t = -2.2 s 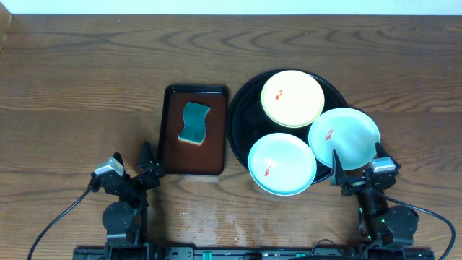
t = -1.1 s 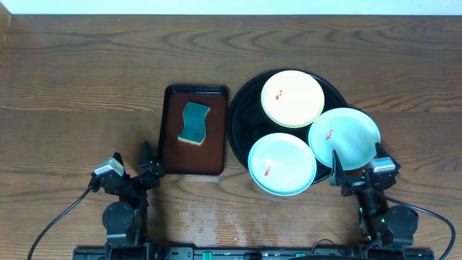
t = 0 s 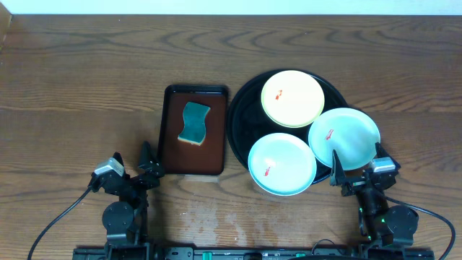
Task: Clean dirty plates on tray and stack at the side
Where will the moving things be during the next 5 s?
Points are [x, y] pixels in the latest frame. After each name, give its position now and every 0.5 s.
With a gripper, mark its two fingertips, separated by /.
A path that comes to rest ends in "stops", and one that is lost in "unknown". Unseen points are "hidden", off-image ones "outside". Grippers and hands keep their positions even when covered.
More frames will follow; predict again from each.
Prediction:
robot's left gripper: [118, 154]/[145, 143] [118, 154]/[145, 143] [118, 154]/[145, 143] [125, 157]/[153, 148] [118, 141]/[152, 130] [155, 105]/[168, 101] [176, 103]/[192, 101] [183, 110]/[198, 109] stops
robot's right gripper: [334, 151]/[374, 144] [334, 151]/[374, 144] [334, 151]/[374, 144] [343, 148]/[384, 145] [345, 119]/[385, 121] [337, 90]/[354, 92] [324, 88]/[342, 89] [317, 98]/[326, 97] [319, 100]/[324, 100] stops

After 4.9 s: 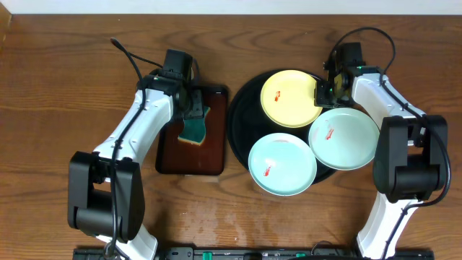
green and yellow sponge: [194, 123] [194, 123] [194, 123] [194, 123] [194, 123] [193, 119] [192, 113] [196, 123] stops
robot's left gripper: [182, 110]/[199, 109] [185, 121]/[202, 121] [185, 124]/[200, 124] [185, 123]/[201, 123] [193, 124]/[195, 124] [191, 112]/[193, 112] [190, 111]/[193, 111] [192, 121]/[198, 120] [189, 121]/[201, 121] stops

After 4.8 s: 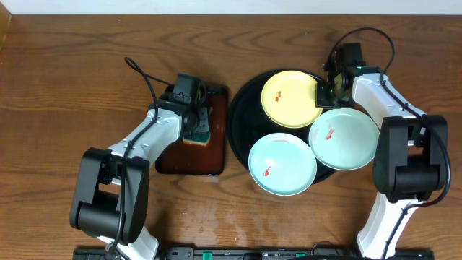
green and yellow sponge: [197, 124] [197, 125] [195, 119] [190, 107] [191, 97] [188, 96] [186, 96] [187, 92] [187, 92] [184, 107] [214, 79]
yellow plate: [292, 99] [292, 99] [292, 99] [292, 99] [292, 99] [292, 99] [289, 100] [286, 102] [284, 105] stops
robot's left gripper: [191, 123]/[203, 123] [196, 124]/[199, 124] [194, 118]/[196, 118] [188, 108]/[190, 108] [189, 95]/[191, 95] [185, 93]/[187, 93] [184, 94]/[186, 94] [184, 94]/[186, 94] [183, 86]/[185, 86] [183, 105]/[184, 105] [202, 72]/[204, 72]
robot's right gripper: [322, 102]/[323, 102] [322, 102]/[323, 102] [322, 102]/[323, 102] [320, 102]/[326, 102] [322, 101]/[322, 101] [322, 101]/[322, 101] [319, 100]/[319, 100] [313, 101]/[313, 101] stops

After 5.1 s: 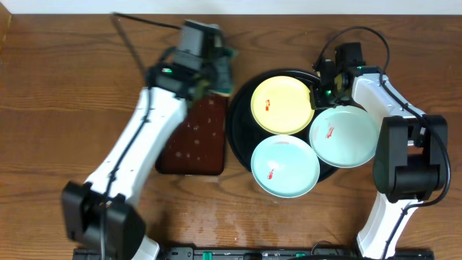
green and yellow sponge: [222, 72] [266, 92] [266, 94] [267, 97] [268, 97] [268, 97] [269, 91] [261, 87] [217, 98] [174, 108] [164, 108]
robot's left gripper: [220, 69]/[222, 69] [265, 89]/[267, 89] [264, 90]/[265, 90] [264, 94]/[266, 94] [264, 95]/[266, 95] [269, 97]/[271, 98] [290, 106]/[291, 106] [254, 76]/[256, 76] [191, 104]/[193, 104] [159, 107]/[161, 106] [162, 106]/[164, 105]

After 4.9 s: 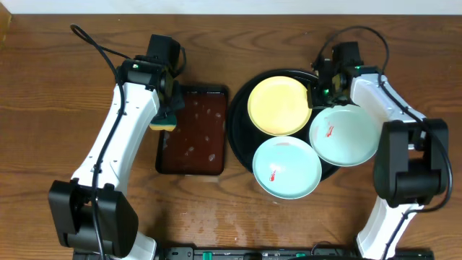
green and yellow sponge: [165, 110] [161, 100] [156, 103] [156, 103] [154, 105] [150, 108] stops
yellow plate: [280, 105] [282, 100] [279, 100] [263, 92] [228, 95] [205, 91] [199, 88] [203, 85] [206, 88] [234, 77] [309, 68]
robot's left gripper: [160, 106]/[162, 106] [157, 99]/[160, 98] [153, 101]/[154, 101] [153, 101]/[155, 101] [147, 104]/[149, 104] [141, 106]/[143, 106] stops
robot's right gripper: [309, 100]/[309, 100] [312, 94]/[312, 94] [311, 99]/[311, 99] [307, 86]/[307, 86] [259, 92]/[259, 92] [233, 80]/[233, 80] [220, 71]/[220, 71] [222, 69]/[222, 69] [230, 72]/[230, 72] [243, 71]/[243, 71] [358, 69]/[358, 69]

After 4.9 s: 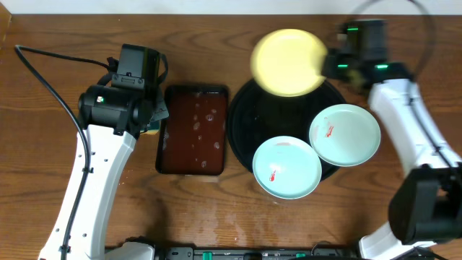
green and yellow sponge: [149, 108] [149, 108] [149, 108] [149, 108] [149, 108] [157, 106] [164, 104] [168, 105] stops
yellow plate: [289, 63] [389, 89] [389, 114] [401, 109] [410, 111] stops
light green plate: [345, 135] [345, 135] [341, 139] [342, 138] [342, 138] [342, 138] [342, 138] [342, 138] [342, 138] [342, 138] [339, 114]
robot's left gripper: [140, 107]/[141, 106] [140, 107]/[141, 106] [140, 107]/[141, 106] [140, 106]/[142, 106] [140, 106]/[142, 106] [140, 106]/[142, 105] [156, 101]/[158, 100] [167, 102]/[168, 102] stops
robot's right gripper: [334, 63]/[334, 63] [427, 105]/[427, 105] [423, 129]/[423, 129] [437, 122]/[437, 122] [444, 125]/[445, 126] [407, 129]/[420, 141] [383, 128]/[398, 137] [373, 140]/[384, 144] [372, 146]/[380, 149] [374, 148]/[375, 149] [369, 132]/[369, 132]

